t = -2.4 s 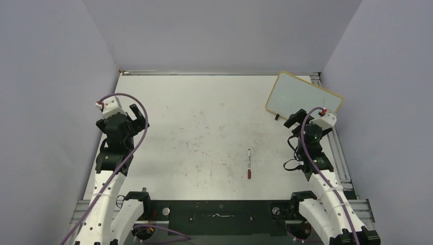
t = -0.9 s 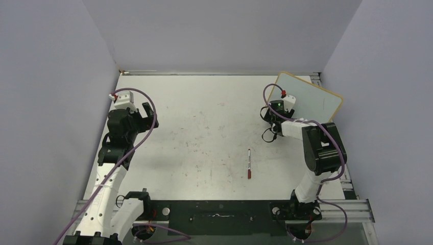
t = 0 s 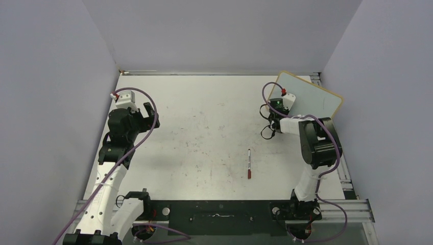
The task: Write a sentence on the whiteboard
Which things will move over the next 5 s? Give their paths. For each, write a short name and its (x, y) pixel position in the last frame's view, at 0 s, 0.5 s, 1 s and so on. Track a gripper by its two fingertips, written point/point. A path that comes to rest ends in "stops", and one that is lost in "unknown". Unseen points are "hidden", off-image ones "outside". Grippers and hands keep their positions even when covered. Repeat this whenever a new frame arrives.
yellow-framed whiteboard: (302, 103) (289, 102) (282, 103) stops
white marker pen: (249, 162) (249, 162) (249, 162) (249, 162) (249, 162) (250, 162) (241, 158) (234, 142) (231, 137) (213, 125) (218, 147)
red marker cap: (249, 174) (249, 174) (249, 174) (249, 174) (249, 174) (249, 175) (241, 170) (233, 155) (230, 151) (210, 138) (209, 156)
robot's left gripper: (135, 118)/(157, 114) (136, 118)/(157, 114) (135, 118)/(156, 114) (141, 119)/(162, 116) (182, 138)/(201, 141) (205, 152)/(223, 154) (212, 155)/(228, 157) (228, 156)/(236, 158) (232, 155)/(233, 155) (210, 143)/(212, 144) (206, 162)/(207, 164)
robot's right gripper: (275, 116)/(278, 117) (265, 120)/(267, 120) (251, 121)/(261, 123) (246, 128)/(261, 130) (251, 152)/(260, 152) (247, 157)/(253, 156) (240, 151)/(242, 152) (230, 130)/(231, 130) (230, 131)/(232, 131) (235, 123)/(249, 124) (230, 137)/(236, 134)

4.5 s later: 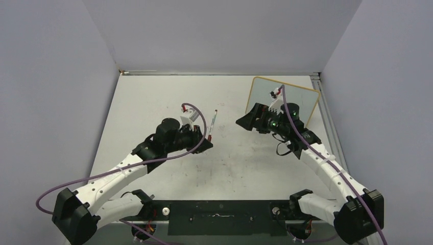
white marker pen: (213, 125) (218, 147) (219, 157) (220, 159) (220, 160) (220, 160) (221, 159) (223, 158) (224, 137) (221, 132) (222, 133)
red marker cap: (210, 138) (209, 157) (209, 166) (210, 168) (210, 170) (209, 170) (209, 168) (210, 164) (210, 137) (207, 130) (207, 132)
robot's left gripper: (210, 143)/(212, 144) (206, 162)/(207, 164) (210, 169)/(210, 171) (210, 171)/(211, 173) (211, 172)/(211, 174) (210, 172)/(211, 174) (210, 171)/(210, 173) (206, 163)/(209, 172) (202, 138)/(208, 146) (206, 128)/(209, 133) (209, 127)/(210, 128)
robot's right gripper: (236, 122)/(249, 124) (230, 138)/(236, 134) (220, 155)/(223, 152) (217, 159)/(219, 157) (218, 161)/(218, 160) (218, 162)/(219, 161) (218, 162)/(219, 161) (219, 162)/(220, 161) (222, 136)/(223, 135) (220, 131)/(221, 130) (219, 133)/(219, 132)

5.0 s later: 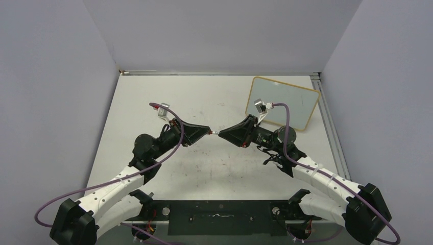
white marker pen: (222, 133) (222, 133) (226, 132) (242, 122) (258, 121) (265, 122) (269, 121) (277, 117) (284, 110) stops
red marker cap: (207, 132) (206, 131) (201, 126) (199, 122) (202, 132) (204, 139) (204, 140) (204, 141) (204, 141) hidden hidden
robot's left gripper: (209, 127)/(210, 127) (210, 127)/(210, 127) (202, 120)/(202, 120) (197, 113)/(198, 112) (202, 134)/(204, 133) (202, 138)/(204, 138) (195, 136)/(206, 136) (215, 123)/(230, 125) (246, 121)/(257, 123) (254, 121)/(263, 124) (257, 121)/(261, 122)
robot's right gripper: (219, 133)/(219, 132) (221, 134)/(222, 133) (227, 131)/(228, 130) (241, 121)/(243, 120) (257, 120)/(260, 120) (263, 120)/(265, 120) (266, 120)/(268, 120) (275, 116)/(278, 116) (282, 109)/(285, 109) stops

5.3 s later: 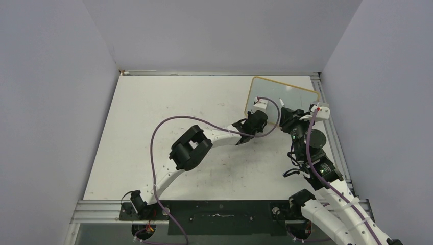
yellow-framed whiteboard: (280, 104) (265, 109) (258, 112) stops
white marker pen: (286, 109) (284, 109) (281, 111) (280, 112) (272, 114) (264, 111) (255, 111) (247, 113) (243, 114) stops
robot's left gripper: (256, 121)/(259, 122) (243, 130)/(245, 131) (237, 137)/(241, 136) (227, 149)/(242, 151) (218, 136)/(234, 138) (216, 104)/(227, 108) (222, 105)/(228, 109) (227, 107)/(228, 108) (228, 113)/(228, 113) stops
robot's right gripper: (284, 108)/(287, 108) (283, 108)/(286, 108) (281, 110)/(283, 110) (279, 111)/(282, 112) (271, 113)/(274, 113) (262, 109)/(264, 108) (254, 109)/(256, 108) (245, 109)/(247, 108) (241, 110)/(244, 109) (237, 113)/(240, 112) (237, 111)/(239, 110)

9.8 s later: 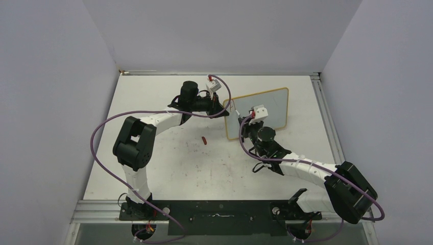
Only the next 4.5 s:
white marker pen: (242, 119) (242, 122) (250, 114) (251, 112) (248, 113) (245, 115) (243, 118) (246, 116) stops
robot's right gripper: (240, 118)/(243, 117) (241, 120)/(244, 119) (250, 112)/(253, 111) (248, 111)/(251, 110) (247, 112)/(249, 111) (243, 114)/(245, 113) (242, 116)/(244, 116) (244, 115)/(246, 114) stops

